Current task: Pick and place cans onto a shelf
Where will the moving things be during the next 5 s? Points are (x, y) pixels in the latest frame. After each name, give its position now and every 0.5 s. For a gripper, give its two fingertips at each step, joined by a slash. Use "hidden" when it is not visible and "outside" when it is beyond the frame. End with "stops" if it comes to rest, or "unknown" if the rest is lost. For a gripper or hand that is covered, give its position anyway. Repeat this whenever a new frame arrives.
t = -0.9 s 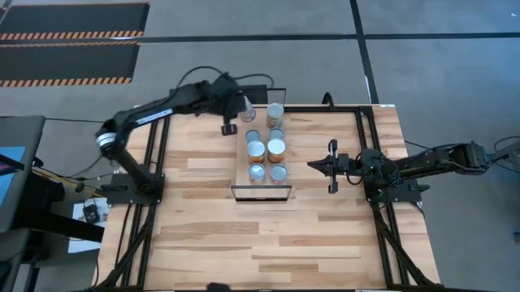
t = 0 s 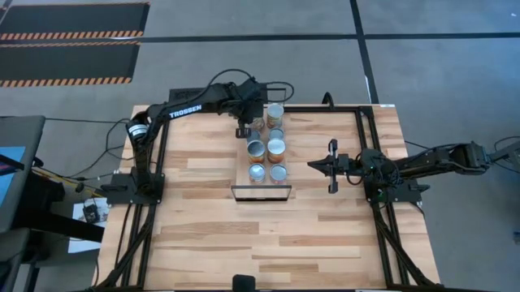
robot's left gripper: (253, 118)/(253, 118) (253, 120)/(253, 120) (254, 118)/(254, 119) (255, 117)/(255, 119) (261, 115)/(261, 115) (248, 126)/(248, 126) (224, 142)/(224, 142) (213, 151)/(213, 151) (206, 154)/(206, 154) (201, 152)/(201, 152) (201, 152)/(201, 152)
robot's right gripper: (308, 164)/(308, 163) (308, 164)/(308, 163) (308, 163)/(308, 163) (308, 164)/(308, 163) (308, 163)/(308, 163) (308, 163)/(308, 163) (308, 161)/(308, 160) (314, 155)/(314, 155) (318, 154)/(318, 153) (322, 150)/(322, 150) (326, 154)/(326, 154)

